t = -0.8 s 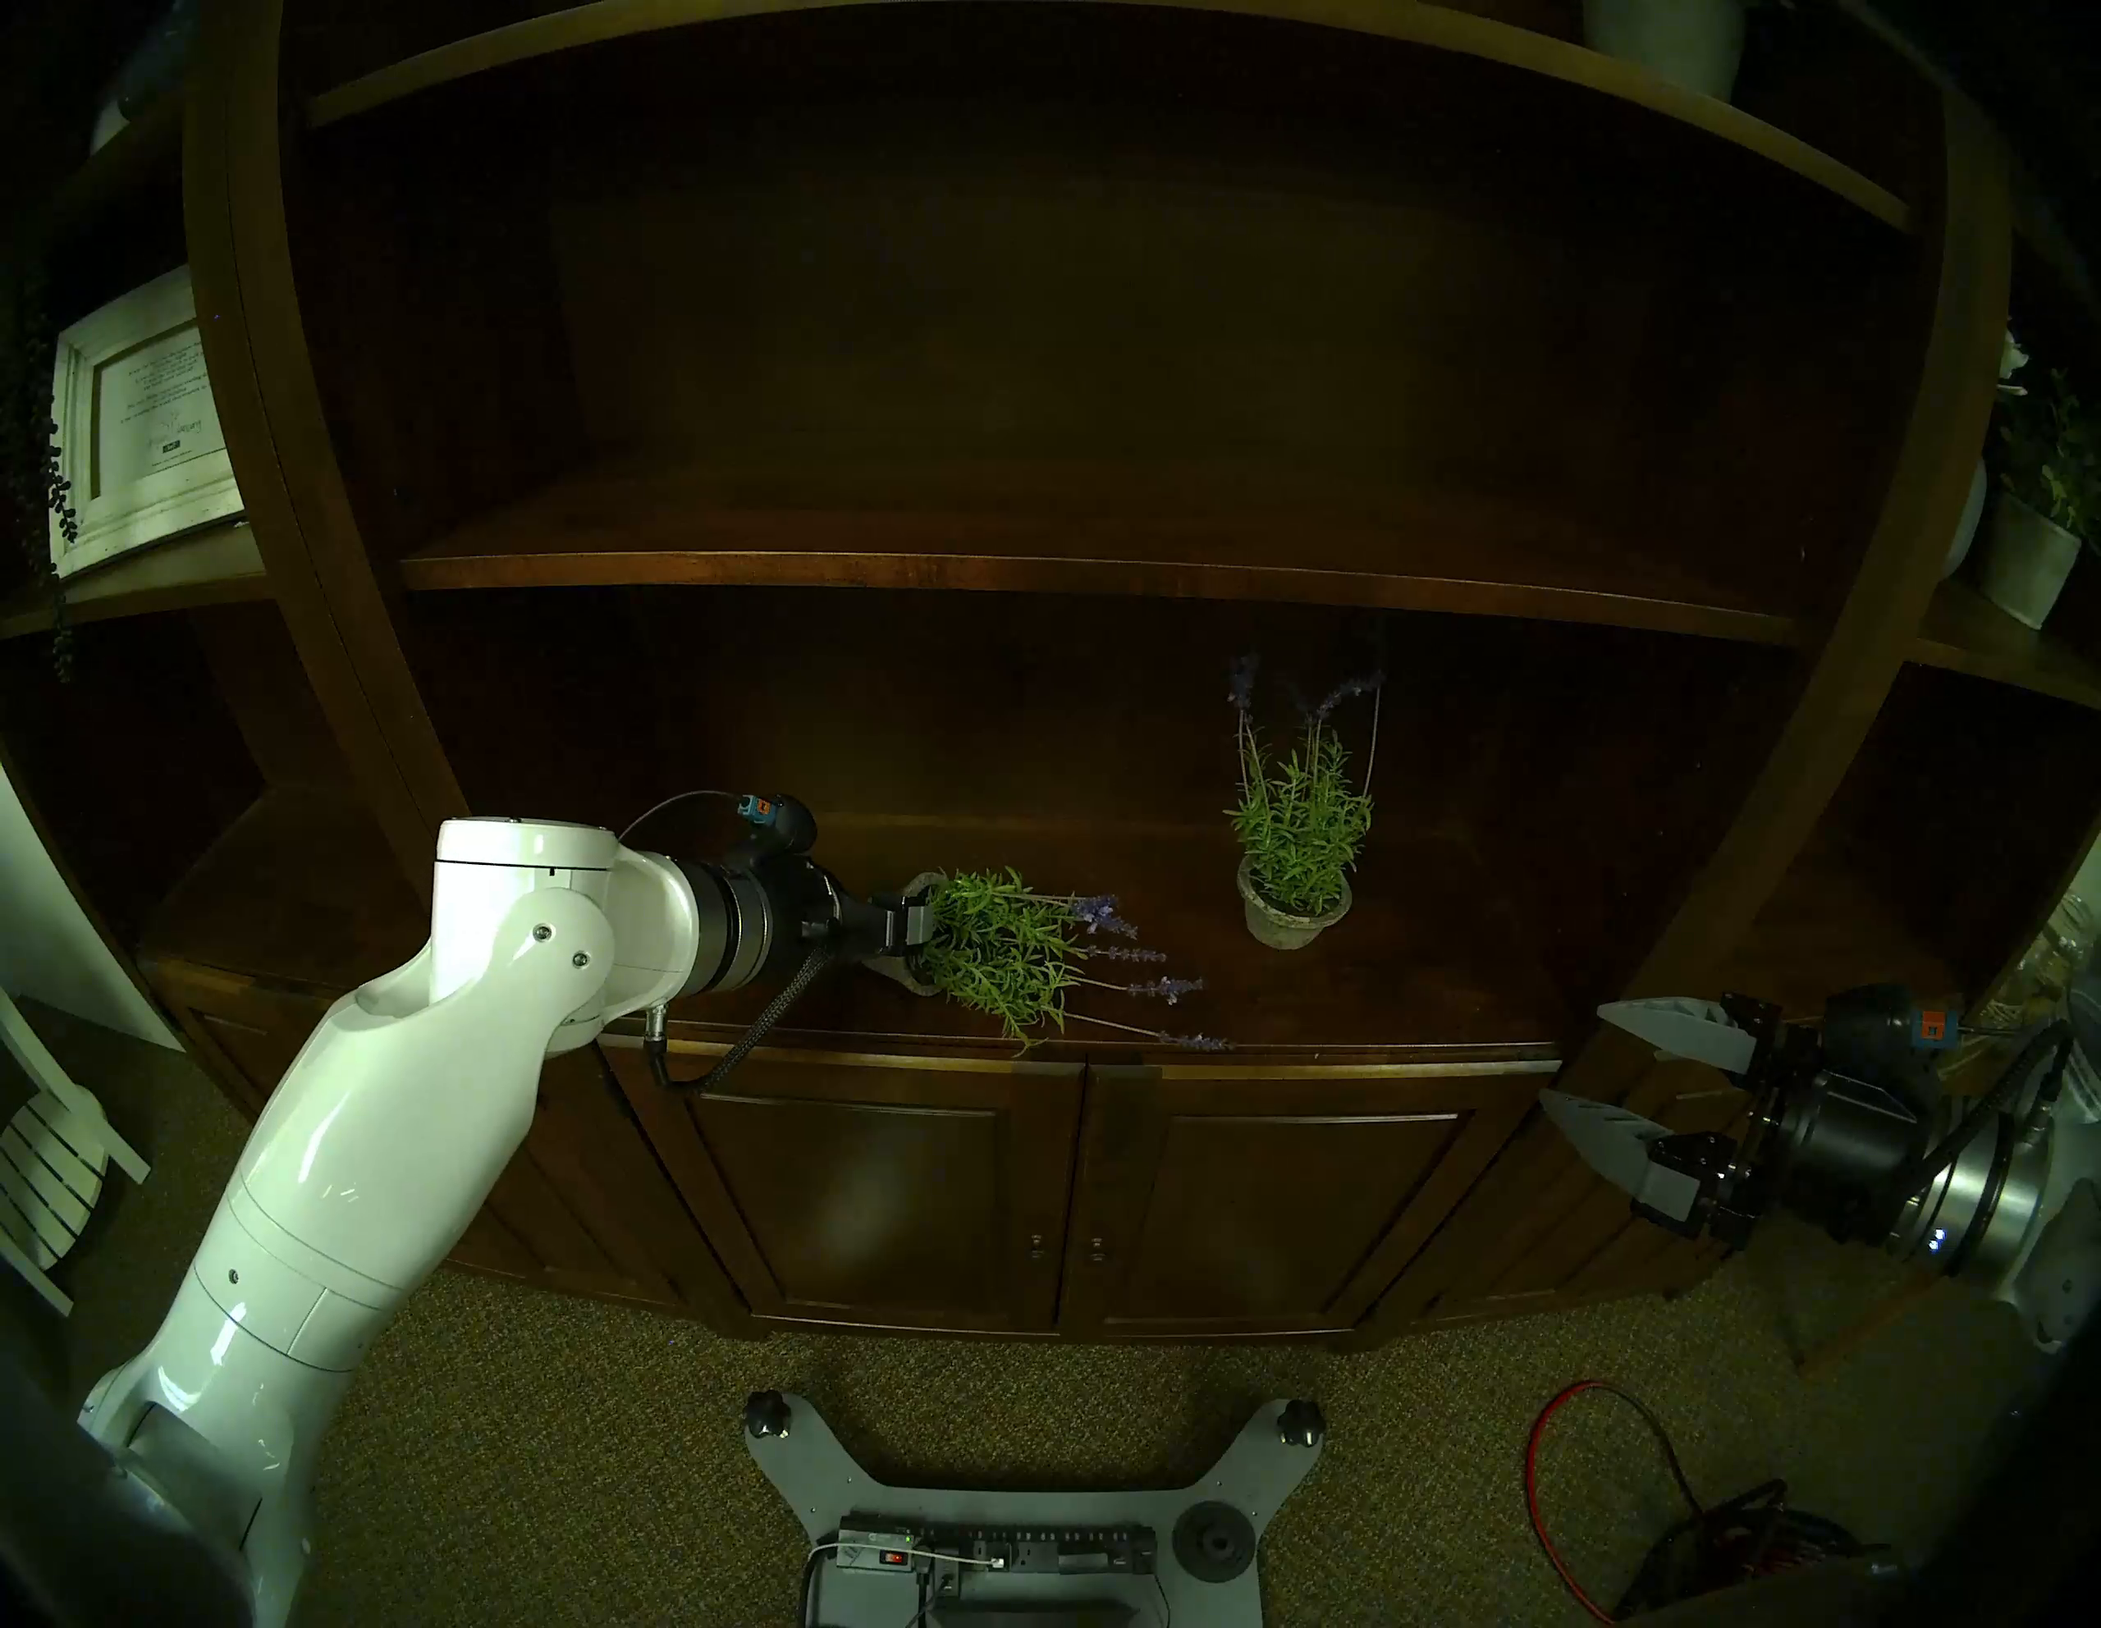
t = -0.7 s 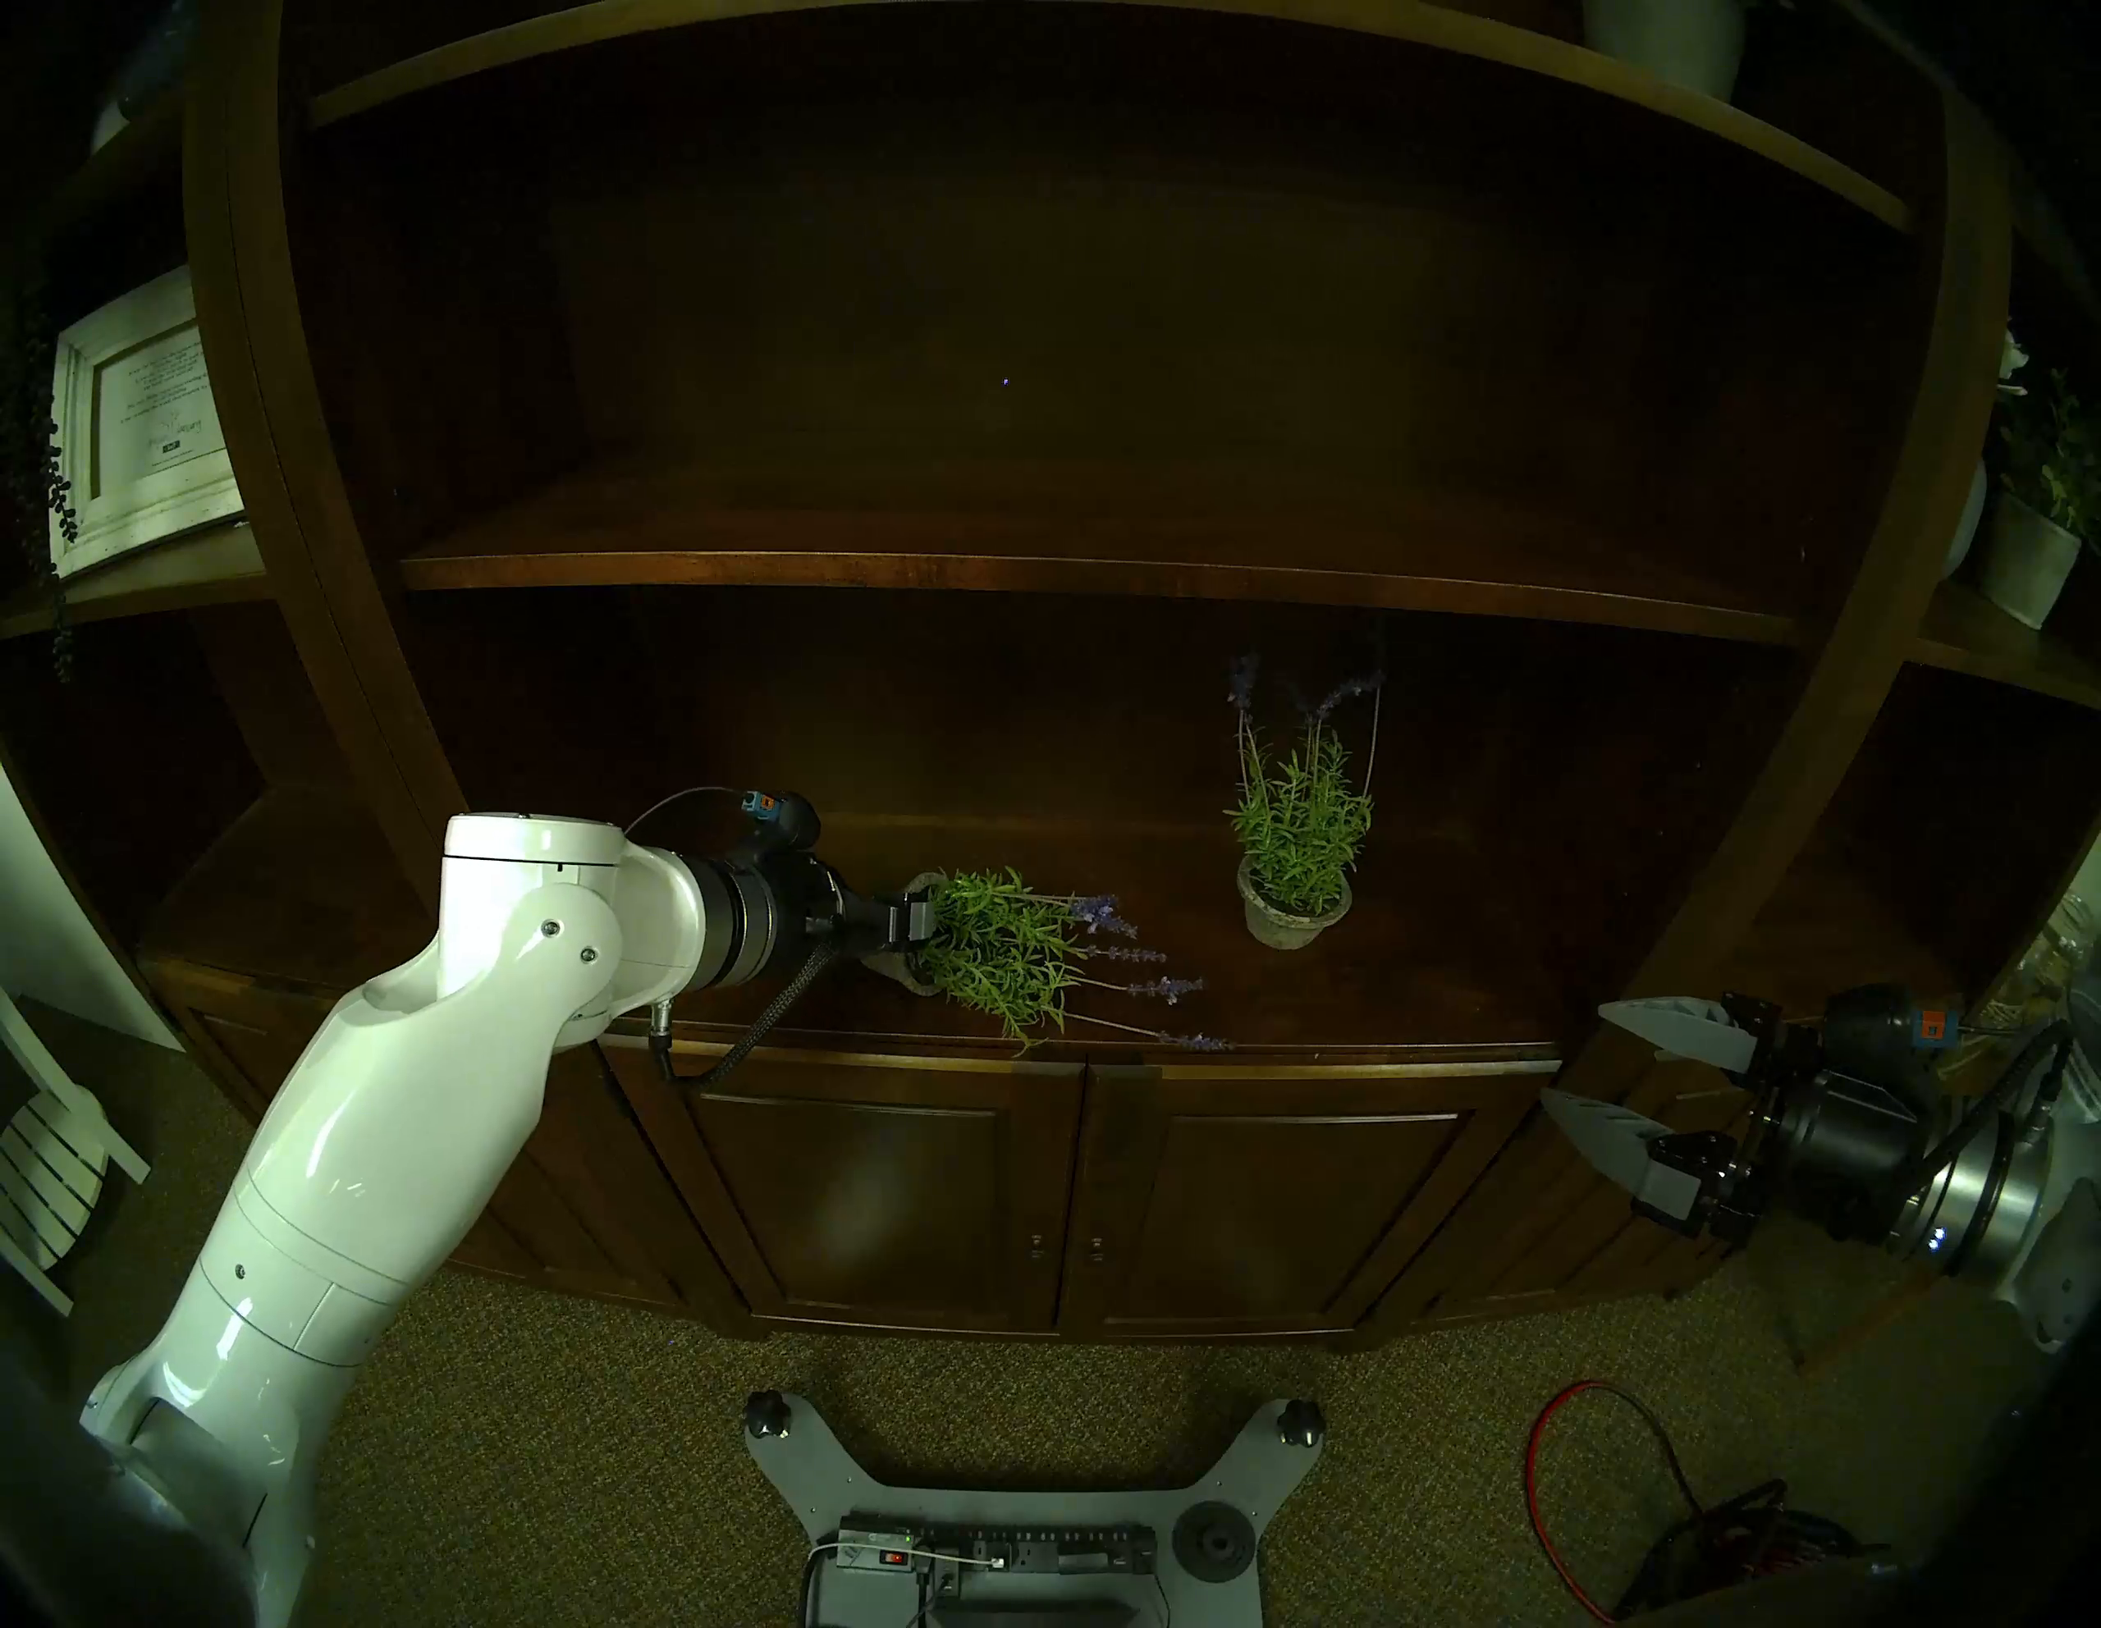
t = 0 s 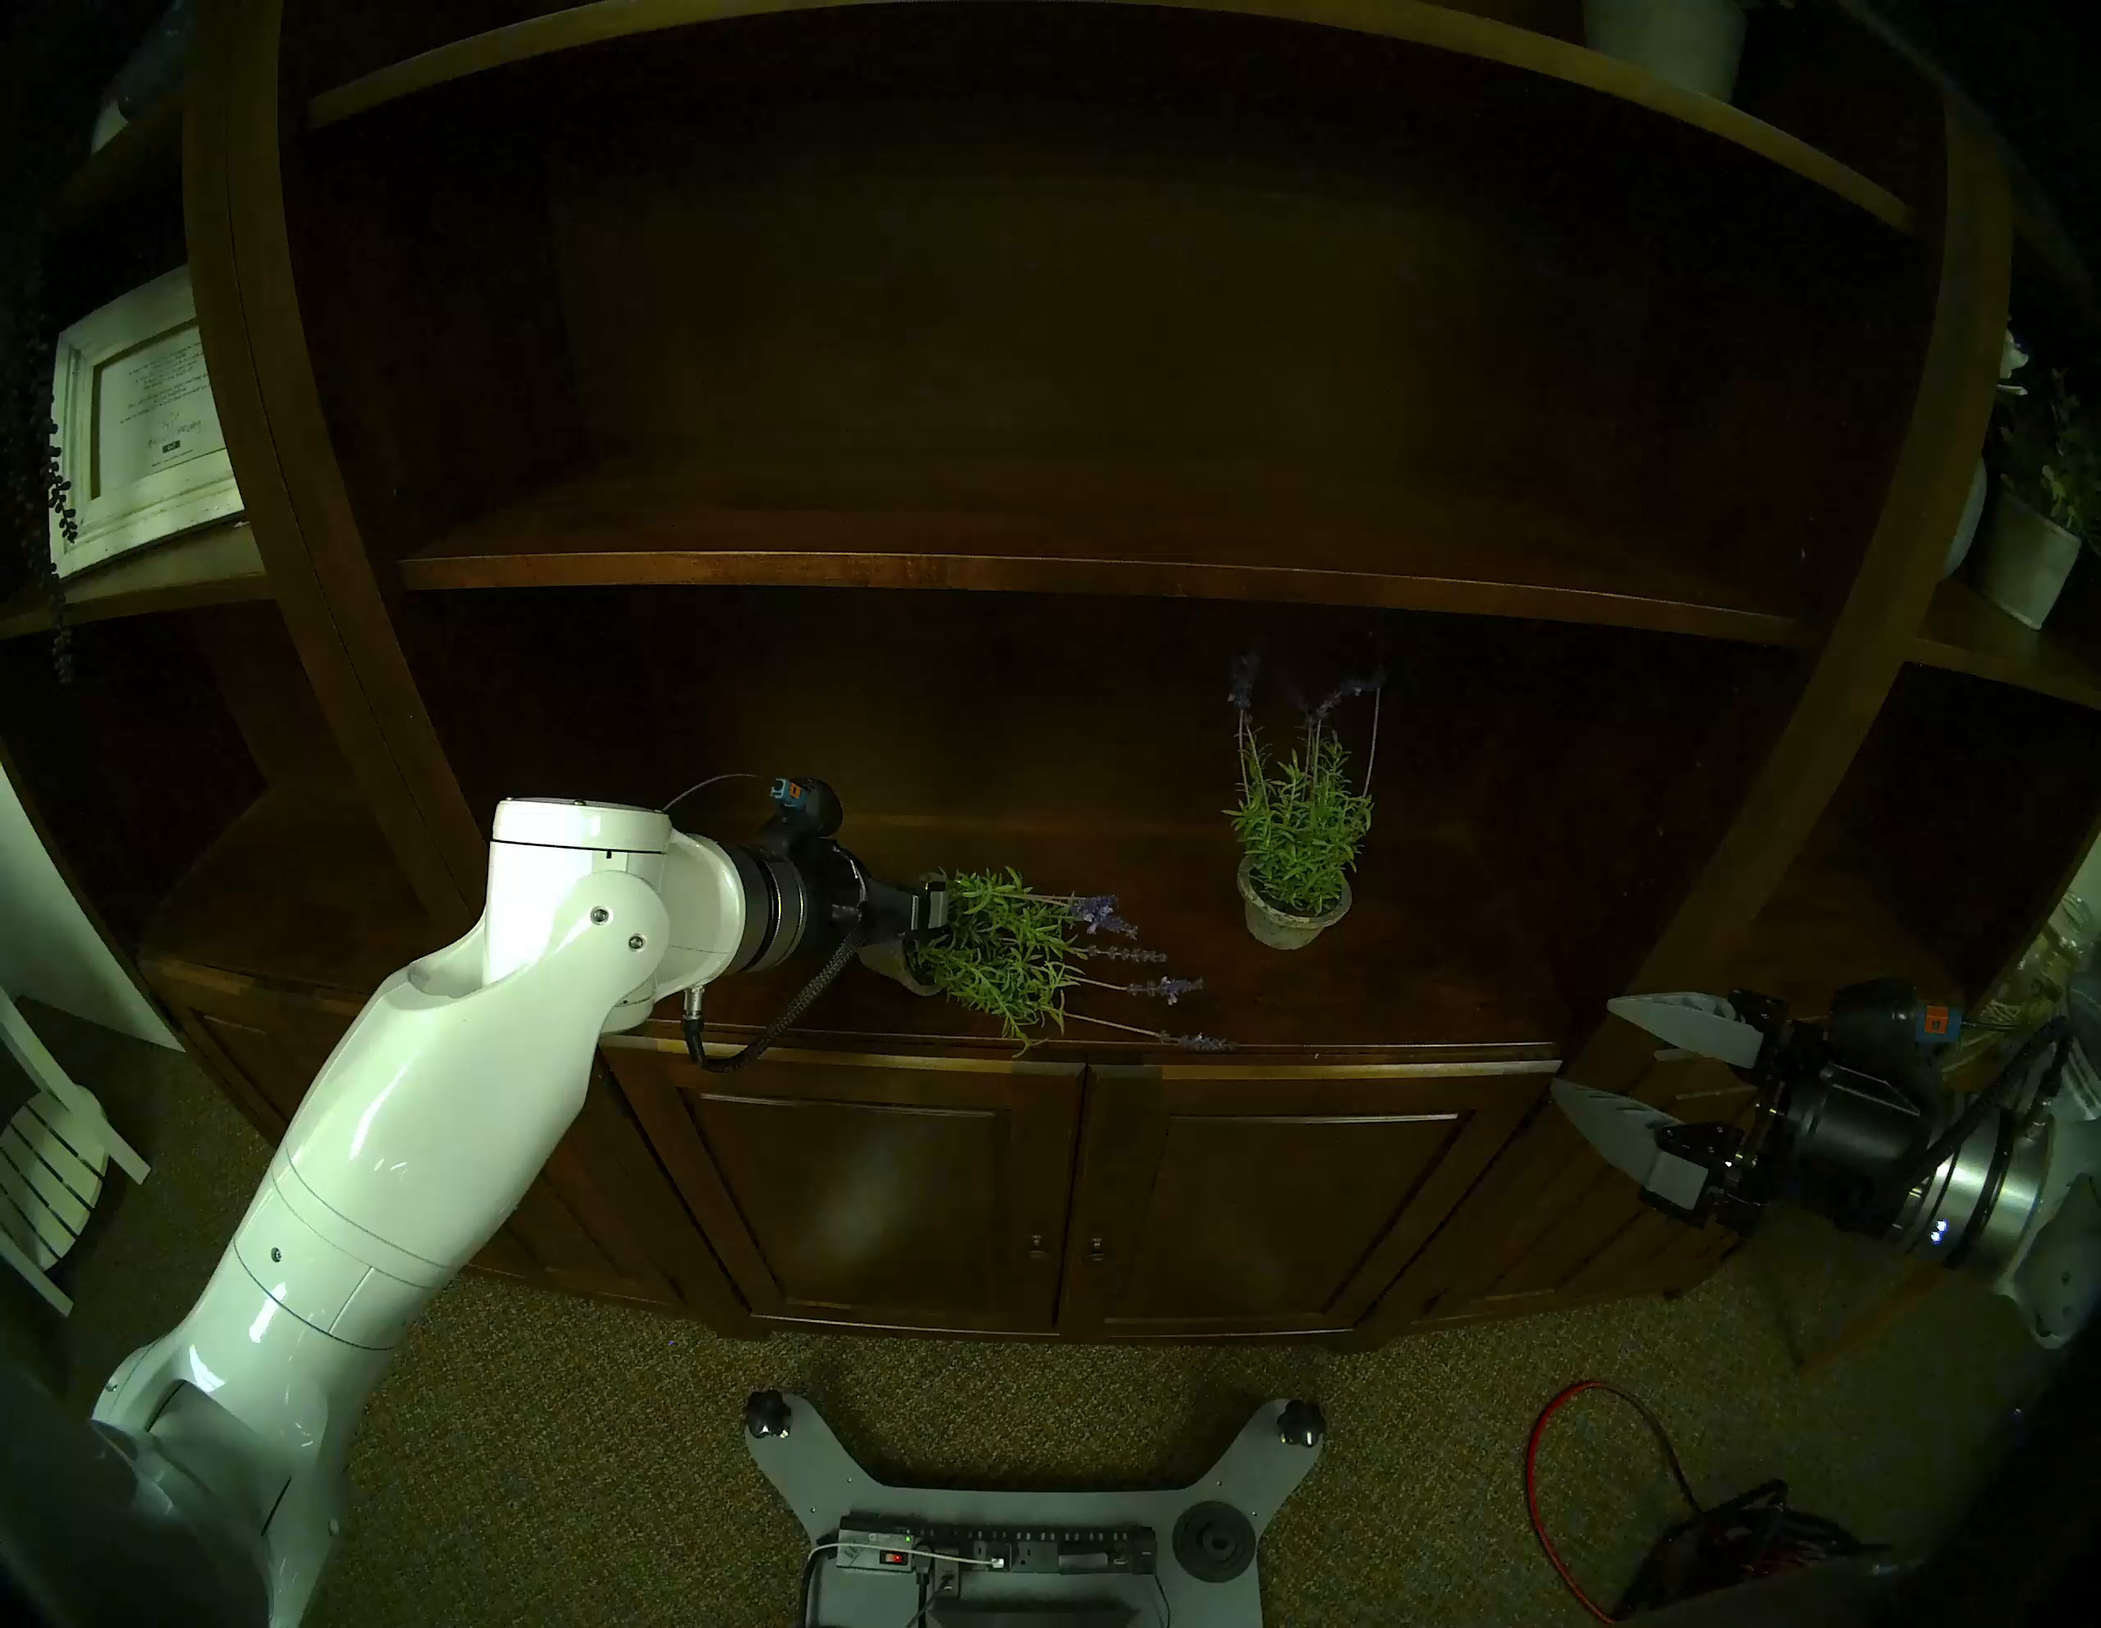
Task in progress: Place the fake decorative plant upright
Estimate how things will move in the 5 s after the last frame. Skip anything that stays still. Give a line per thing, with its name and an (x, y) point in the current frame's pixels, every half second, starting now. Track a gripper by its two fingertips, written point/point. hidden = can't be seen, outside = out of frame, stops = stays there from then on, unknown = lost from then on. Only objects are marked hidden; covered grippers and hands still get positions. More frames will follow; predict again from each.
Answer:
potted artificial lavender plant: (995, 952) (995, 952) (991, 945) (1001, 929) (1001, 922) (988, 935) (983, 927) (945, 891) (875, 858) (860, 866) (877, 877)
robot's left gripper: (828, 890)/(919, 899) (838, 900)/(930, 913) (836, 896)/(921, 907) (857, 886)/(917, 894) (866, 884)/(904, 891) (879, 887)/(890, 888) (868, 889)/(879, 891) (838, 879)/(848, 879) (793, 911)/(796, 911) (797, 935)/(800, 934) (778, 951)/(829, 951)
robot's right gripper: (1682, 1034)/(1636, 1114) (1692, 1028)/(1646, 1106) (1698, 1024)/(1652, 1099) (1696, 1019)/(1651, 1091) (1696, 1010)/(1650, 1080) (1697, 1003)/(1651, 1073) stops

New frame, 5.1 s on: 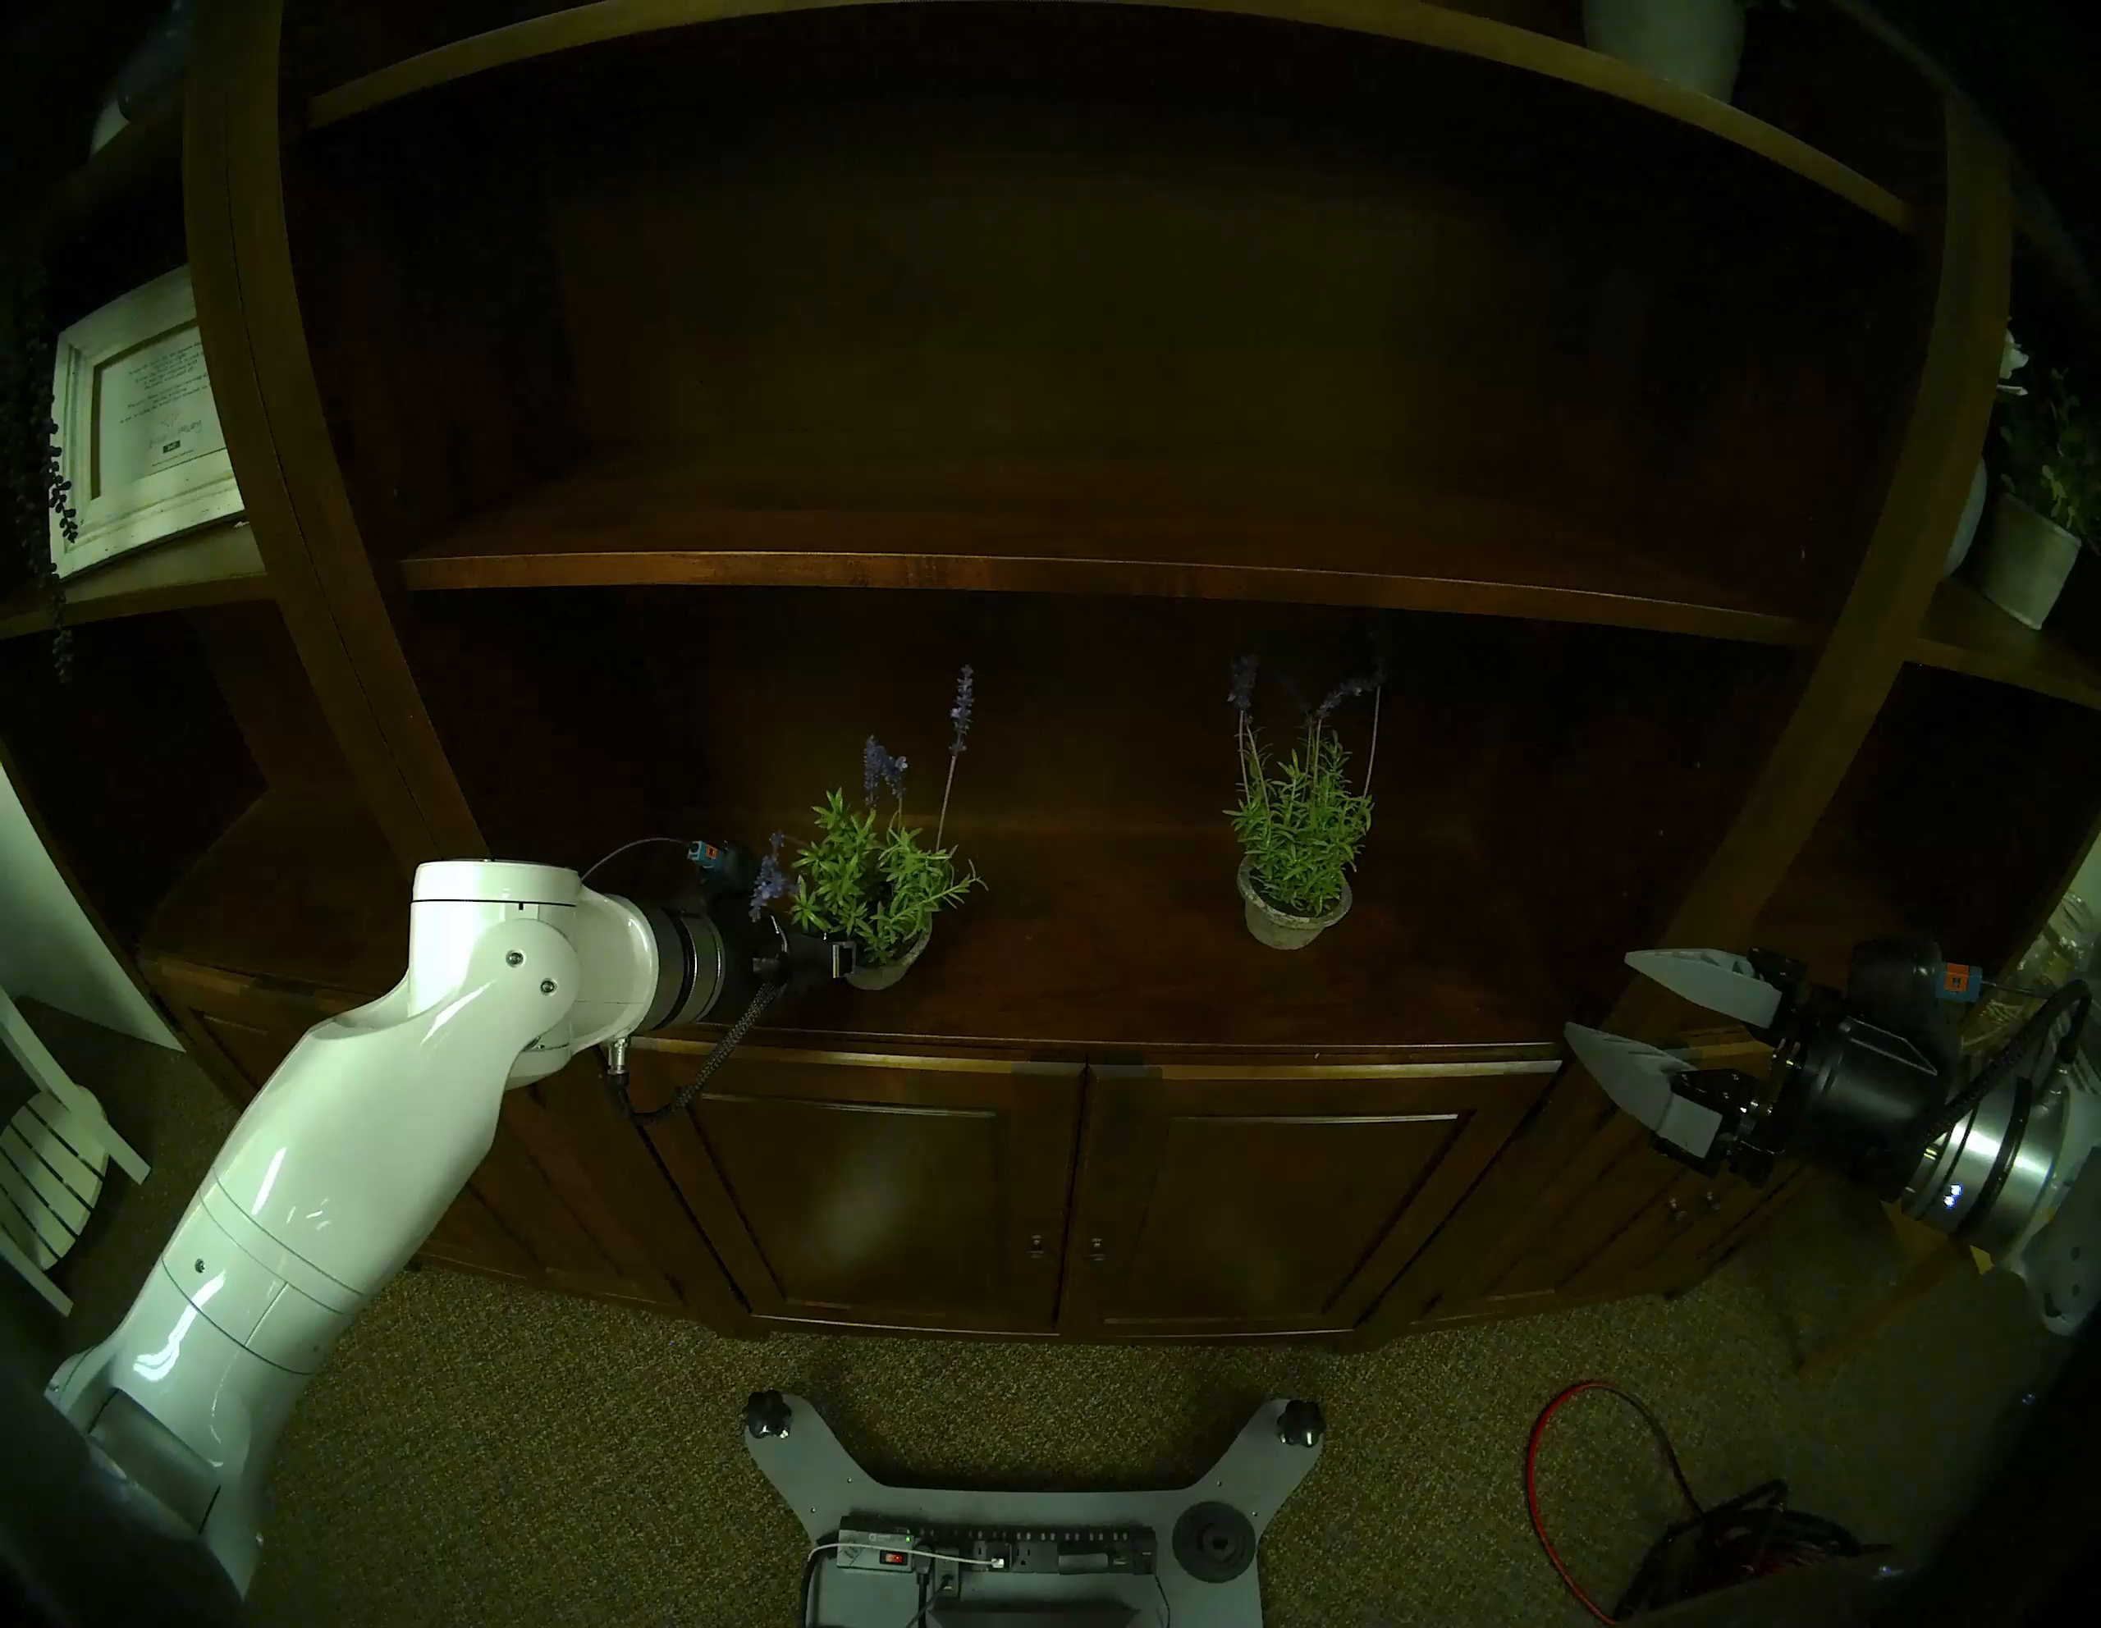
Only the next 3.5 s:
robot's left gripper: (778, 953)/(829, 953) (771, 954)/(830, 953) (770, 952)/(833, 950) (761, 940)/(841, 939) (752, 939)/(840, 941) (743, 974)/(838, 984) (764, 1050)/(865, 1071) (766, 1152)/(867, 1178)
robot's right gripper: (1700, 989)/(1650, 1061) (1701, 989)/(1652, 1060) (1703, 987)/(1655, 1058) (1704, 987)/(1656, 1058) (1705, 987)/(1658, 1058) (1708, 994)/(1661, 1066) (1708, 1011)/(1663, 1087) (1701, 1036)/(1660, 1115)

